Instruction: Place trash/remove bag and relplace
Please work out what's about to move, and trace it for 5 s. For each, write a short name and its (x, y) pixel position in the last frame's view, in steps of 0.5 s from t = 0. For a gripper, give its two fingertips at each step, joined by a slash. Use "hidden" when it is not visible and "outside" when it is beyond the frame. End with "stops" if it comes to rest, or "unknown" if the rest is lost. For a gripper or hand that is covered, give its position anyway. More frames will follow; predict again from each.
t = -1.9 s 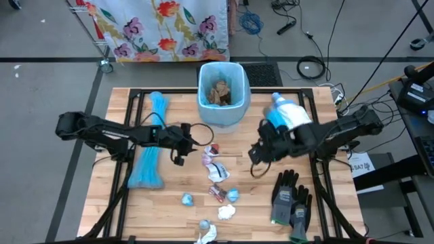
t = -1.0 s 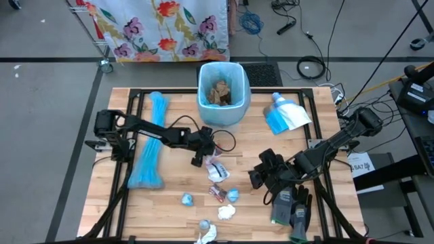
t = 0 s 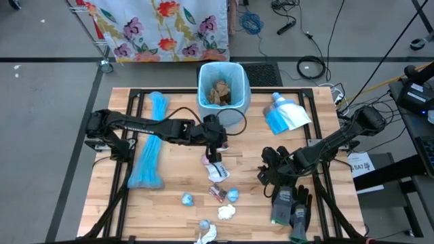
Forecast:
crumpled red and white wrapper: (222, 147) (222, 147) hidden hidden (236, 122) (230, 107) (222, 88) hidden hidden hidden hidden
robot's left gripper: (226, 137)/(227, 140) (220, 145)/(226, 152) (219, 142)/(227, 145) (228, 160)/(228, 161) (237, 137)/(237, 137) (220, 80)/(220, 80) (213, 73)/(219, 76) (208, 74)/(214, 78) (206, 108)/(210, 115) (192, 149)/(194, 157) (181, 187)/(182, 195)
robot's right gripper: (259, 167)/(263, 162) (258, 171)/(261, 165) (258, 173)/(261, 167) (258, 174)/(261, 167) (257, 170)/(260, 164) (254, 170)/(257, 164) (253, 171)/(256, 164) (253, 171)/(256, 164) (253, 171)/(256, 165) (251, 170)/(255, 166) (247, 171)/(251, 167)

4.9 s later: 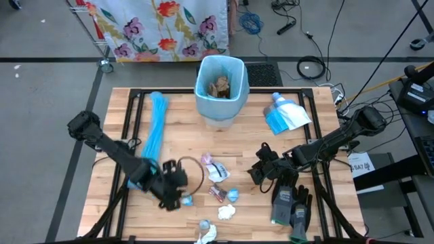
blue paper ball: (187, 199) hidden hidden hidden (204, 110) (216, 82) hidden hidden hidden hidden hidden
pink paper ball: (207, 159) (207, 159) (207, 159) (207, 159) (207, 159) (207, 159) (207, 159) (207, 159) (205, 154) (202, 141) (198, 128)
robot's left gripper: (184, 183)/(185, 191) (186, 195)/(185, 203) (191, 197)/(190, 203) (194, 179)/(194, 180) (206, 105)/(207, 106) (214, 81)/(216, 84) (212, 81)/(217, 86) (189, 99)/(192, 106) (170, 125)/(173, 131) (163, 135)/(165, 140) (169, 134)/(171, 140)
robot's right gripper: (248, 171)/(252, 167) (245, 172)/(249, 169) (247, 178)/(251, 174) (247, 178)/(251, 174) (245, 176)/(249, 172) (237, 171)/(239, 166) (234, 171)/(235, 165) (216, 166)/(217, 159) (206, 160)/(209, 153) (207, 167)/(207, 167) (200, 138)/(200, 138)

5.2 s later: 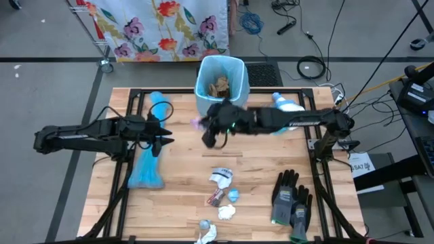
robot's left gripper: (173, 134)/(175, 140) (179, 130)/(182, 136) (178, 128)/(182, 133) (179, 134)/(182, 140) (180, 147)/(182, 153) (182, 158)/(183, 165) (197, 168)/(198, 174) (206, 177)/(208, 184) (211, 181)/(213, 187) (215, 181)/(217, 188) (218, 171)/(219, 177)
robot's right gripper: (200, 119)/(200, 119) (216, 72)/(216, 71) (217, 71)/(222, 67) (217, 102)/(220, 97) (223, 167)/(226, 162) (227, 170)/(230, 166) (226, 171)/(229, 166) (223, 177)/(226, 172) (216, 181)/(217, 180) (215, 183)/(215, 183) (212, 176)/(213, 176)

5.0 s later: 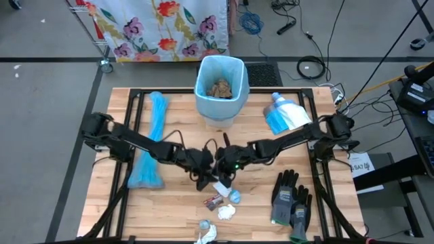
white printed wrapper: hidden hidden (201, 75) (212, 77) (212, 78) (210, 71) (214, 75) (222, 87) (228, 93) (235, 98) hidden
robot's left gripper: (218, 171)/(219, 177) (217, 129)/(218, 137) (202, 70)/(207, 75) (211, 73)/(215, 80) (209, 72)/(215, 80) (207, 68)/(213, 75) (211, 72)/(217, 79) (219, 85)/(224, 92) (228, 87)/(233, 97) (237, 88)/(241, 99) (231, 73)/(237, 84)
robot's right gripper: (212, 176)/(213, 176) (213, 135)/(213, 135) (223, 75)/(223, 75) (230, 75)/(230, 75) (238, 86)/(238, 86) (241, 88)/(241, 88) (237, 101)/(237, 101) (237, 101)/(237, 101) (237, 101)/(237, 101) (237, 101)/(237, 101) (238, 96)/(238, 96)

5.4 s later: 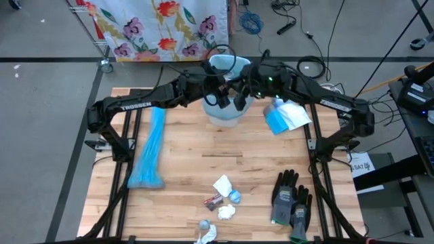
robot's left gripper: (229, 71)/(234, 82) (223, 69)/(228, 81) (207, 85)/(212, 96) (200, 122)/(207, 130) (201, 149)/(208, 157) (197, 161)/(203, 171) (191, 182)/(195, 194) (190, 190)/(191, 203) (184, 165)/(185, 175) stops
robot's right gripper: (227, 82)/(227, 82) (233, 81)/(233, 81) (245, 101)/(245, 101) (246, 138)/(246, 138) (239, 156)/(239, 156) (245, 174)/(245, 174) (235, 196)/(235, 196) (229, 204)/(229, 204) (237, 195)/(237, 193) (234, 199)/(237, 190) (243, 190)/(243, 190)

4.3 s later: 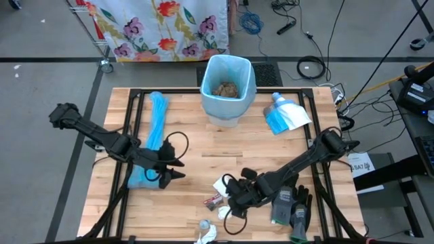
robot's left gripper: (184, 165)/(185, 175) (184, 166)/(186, 175) (184, 163)/(187, 172) (185, 159)/(188, 168) (185, 156)/(188, 165) (182, 156)/(186, 165) (179, 171)/(179, 181) (175, 198)/(175, 198) (179, 234)/(179, 234) outside (205, 235)/(205, 235)
robot's right gripper: (235, 197)/(237, 190) (234, 197)/(235, 194) (243, 165)/(243, 165) (229, 93)/(230, 93) (230, 69)/(236, 64) (229, 83)/(237, 76) (227, 133)/(231, 129) (237, 194)/(238, 194) (242, 222)/(242, 222) (251, 237)/(251, 237) outside

